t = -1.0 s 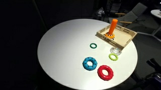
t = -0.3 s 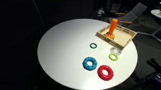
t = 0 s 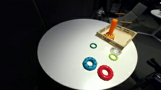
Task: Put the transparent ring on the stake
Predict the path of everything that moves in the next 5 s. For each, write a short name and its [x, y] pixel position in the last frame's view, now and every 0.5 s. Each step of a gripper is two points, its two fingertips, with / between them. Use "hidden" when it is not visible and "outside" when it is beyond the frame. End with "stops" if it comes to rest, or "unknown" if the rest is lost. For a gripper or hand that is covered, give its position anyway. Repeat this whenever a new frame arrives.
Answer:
gripper: outside outside [155, 35]/[150, 38] [152, 36]/[147, 40] [149, 42]/[143, 46] [140, 48]/[133, 52] [133, 49]/[125, 53] [127, 50]/[119, 53] [123, 50]/[115, 53] [121, 50]/[113, 52] [119, 50]/[112, 52]

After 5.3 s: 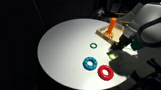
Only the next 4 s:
transparent ring: [114, 50] [115, 45] [117, 40] [117, 32] [115, 24] [115, 20] [115, 18] [114, 20] [114, 23]
gripper: [119, 50]/[112, 52] [119, 48]/[112, 49] [121, 40]/[114, 42] [121, 32]/[114, 33] [119, 24]/[111, 25] [119, 19]/[111, 20] [120, 18]/[112, 19] [120, 21]/[111, 21] [119, 24]/[110, 24]

